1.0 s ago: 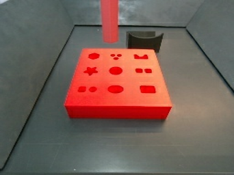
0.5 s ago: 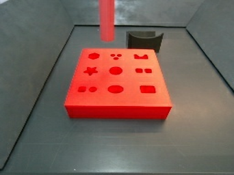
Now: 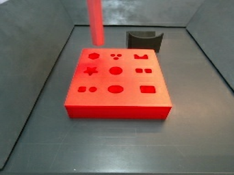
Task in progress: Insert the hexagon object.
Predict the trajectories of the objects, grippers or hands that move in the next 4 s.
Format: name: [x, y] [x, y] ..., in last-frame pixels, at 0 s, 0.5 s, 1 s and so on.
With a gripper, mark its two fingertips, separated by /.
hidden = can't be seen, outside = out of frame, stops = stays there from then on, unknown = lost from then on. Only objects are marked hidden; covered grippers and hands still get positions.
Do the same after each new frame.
red hexagonal peg: [95, 15] [93, 19] [92, 25] [92, 28] [90, 29] [90, 30] [90, 35] [91, 43] [92, 47]
robot gripper: outside outside [82, 8]/[97, 8] [82, 12]/[98, 12] [80, 15]/[95, 15] [80, 16]/[95, 17] [81, 23]/[96, 23] [82, 32]/[97, 33] [83, 36]/[97, 37]

